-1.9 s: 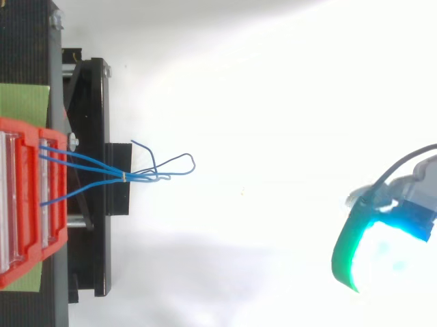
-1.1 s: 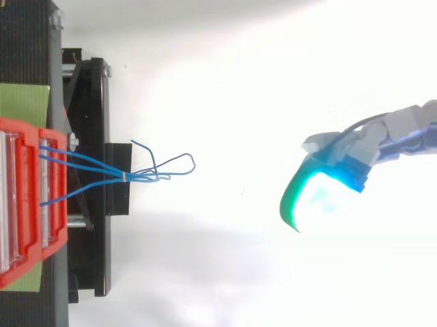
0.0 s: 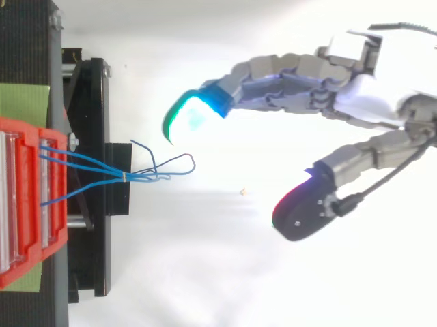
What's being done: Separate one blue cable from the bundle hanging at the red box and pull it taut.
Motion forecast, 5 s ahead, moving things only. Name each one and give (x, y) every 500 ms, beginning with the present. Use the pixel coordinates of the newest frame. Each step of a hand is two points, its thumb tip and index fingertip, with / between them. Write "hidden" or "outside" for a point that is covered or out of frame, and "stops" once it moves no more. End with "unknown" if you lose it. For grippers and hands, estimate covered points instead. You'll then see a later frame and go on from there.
blue cable: (130, 171) (130, 171) (130, 171) (132, 174) (133, 176) (135, 179) (128, 162) (130, 168) stops
blue cable: (115, 172) (115, 172) (115, 172) (117, 175) (119, 178) (121, 181) (116, 167) (116, 172) stops
blue cable: (113, 181) (113, 181) (113, 181) (116, 183) (119, 185) (123, 187) (116, 173) (119, 179) stops
small white band: (124, 177) (124, 177) (124, 177) (129, 179) (134, 182) (139, 184) (142, 168) (139, 173) (139, 174) (145, 177) (145, 176)
robot hand: (272, 221)/(176, 142) (212, 219)/(140, 156) (171, 230)/(114, 185) (163, 231)/(117, 200) (155, 233)/(119, 215) (147, 235)/(122, 230) (148, 219)/(126, 209) (141, 221)/(120, 211) (133, 208)/(110, 202) (153, 198)/(121, 174) (153, 203)/(120, 174)

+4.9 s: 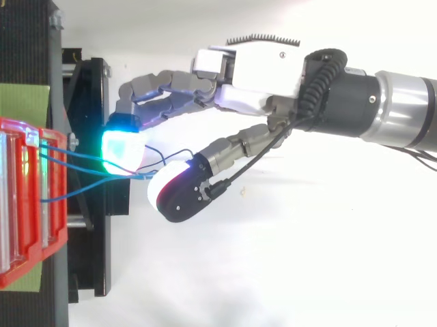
blue cable: (130, 170) (130, 170) (131, 169) (136, 168) (141, 167) (145, 166) (152, 162) (154, 160) (155, 161) stops
blue cable: (116, 175) (117, 175) (118, 175) (123, 176) (128, 177) (132, 178) (136, 180) (137, 174) (138, 175) stops
blue cable: (117, 178) (117, 178) (118, 178) (124, 181) (129, 183) (133, 185) (139, 186) (135, 191) (137, 190) (136, 194) (131, 208)
small white band: (145, 176) (145, 176) (146, 177) (155, 177) (164, 177) (170, 178) hidden (177, 171) (177, 170) hidden (178, 171)
robot hand: (154, 201)/(120, 170) (149, 210)/(122, 187) (146, 218)/(125, 201) (150, 219)/(134, 203) (154, 221)/(142, 204) (156, 215)/(151, 207) (148, 193)/(154, 204) (156, 206)/(157, 203) (165, 226)/(158, 204) (154, 206)/(158, 203) (155, 209)/(157, 203)

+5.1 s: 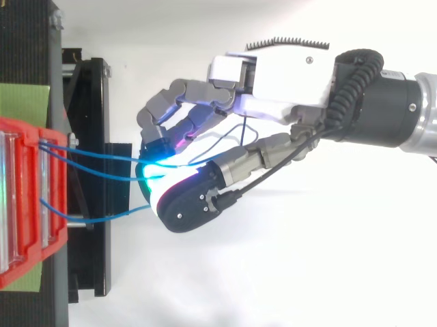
blue cable: (157, 163) (156, 162) (155, 161) (155, 161) (156, 161) (157, 161) (158, 155) (159, 163) (159, 177) (156, 188) (157, 184)
blue cable: (137, 178) (137, 176) (137, 174) (137, 175) (138, 175) (139, 176) (139, 173) (138, 185) (135, 203) (130, 218) (131, 216)
blue cable: (130, 211) (129, 212) (128, 213) (128, 213) (123, 213) (119, 214) stops
robot hand: (156, 211)/(157, 203) (165, 225)/(159, 203) (168, 225)/(159, 202) (151, 182)/(157, 202) (155, 190)/(159, 202) (159, 198)/(160, 201) (152, 180)/(159, 196) (148, 187)/(157, 198) (150, 213)/(157, 209) (154, 240)/(159, 221) (155, 236)/(161, 219)

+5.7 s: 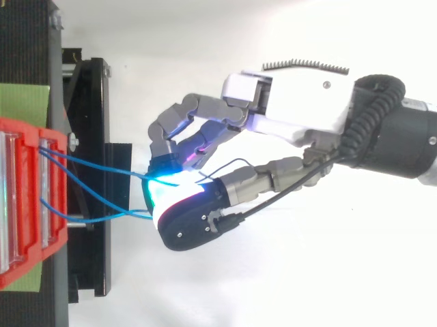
blue cable: (158, 179) (170, 166) (169, 156) (167, 151) (167, 127) (167, 122) (167, 129) (168, 144) (165, 152) (160, 151) (159, 159)
blue cable: (132, 213) (129, 193) (129, 190) (129, 190) (129, 190) (129, 190) (129, 190) (129, 191) stops
robot hand: (157, 230)/(163, 215) (177, 232)/(175, 207) (173, 210)/(178, 197) (187, 192)/(186, 189) (182, 159)/(186, 160) (178, 139)/(187, 153) (175, 126)/(187, 156) (174, 145)/(186, 162) (173, 154)/(182, 164) (168, 149)/(174, 162) (167, 161)/(171, 171)

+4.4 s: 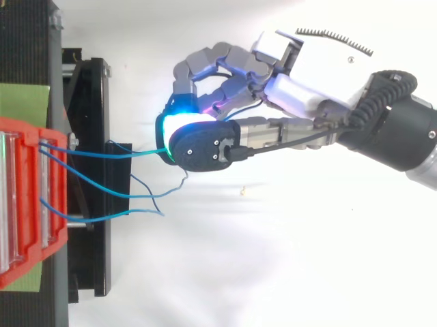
blue cable: (160, 149) (159, 156) (159, 172) (158, 175) (157, 178) (156, 179) (154, 178) (153, 181) (152, 188) (152, 185) (151, 181)
robot hand: (168, 147)/(174, 161) (167, 156)/(171, 168) (168, 179)/(171, 184) (168, 187)/(170, 189) (168, 195)/(170, 193) (168, 199)/(168, 194) (168, 196)/(164, 188) (168, 200)/(161, 190) (167, 215)/(159, 201) (159, 225)/(154, 198) (157, 207)/(154, 196)

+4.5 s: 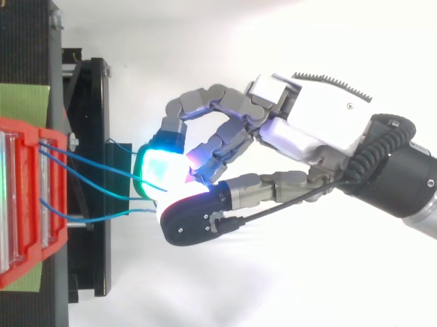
blue cable: (152, 185) (151, 181) (150, 177) (150, 174) (150, 172) (151, 170) (151, 169) (153, 172) (158, 173) (165, 172) (165, 172)
blue cable: (126, 196) (126, 196) (126, 196) (126, 196) (126, 196) (126, 196) (126, 196) (126, 196) (125, 200) (124, 207) (124, 207)
robot hand: (159, 225)/(154, 198) (157, 207)/(154, 196) (156, 189)/(154, 194) (157, 176)/(155, 193) (164, 188)/(156, 193) (156, 200)/(158, 194) (154, 197)/(158, 195) (155, 200)/(159, 197) (163, 202)/(168, 195) (171, 200)/(182, 191) (171, 200)/(182, 191)

